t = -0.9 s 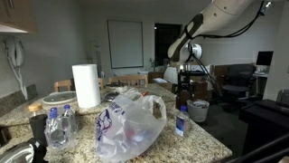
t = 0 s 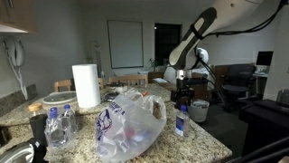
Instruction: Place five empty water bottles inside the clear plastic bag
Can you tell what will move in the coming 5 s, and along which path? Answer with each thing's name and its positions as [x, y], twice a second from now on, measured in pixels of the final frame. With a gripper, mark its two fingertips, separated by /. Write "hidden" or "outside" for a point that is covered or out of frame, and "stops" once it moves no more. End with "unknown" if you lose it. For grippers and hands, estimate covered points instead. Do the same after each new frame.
clear water bottle with blue cap: [182, 122] [182, 122] [182, 122] [172, 101] [161, 81] [141, 93] [124, 108] hidden hidden hidden hidden
gripper: [188, 106]/[176, 108] [188, 110]/[180, 112] [186, 110]/[181, 111] [182, 94]/[177, 94] [173, 70]/[169, 67] [151, 85]/[147, 81] [134, 100]/[130, 97] [128, 111]/[123, 108] [133, 102]/[123, 95] [152, 85]/[139, 79] [182, 85]/[166, 85]

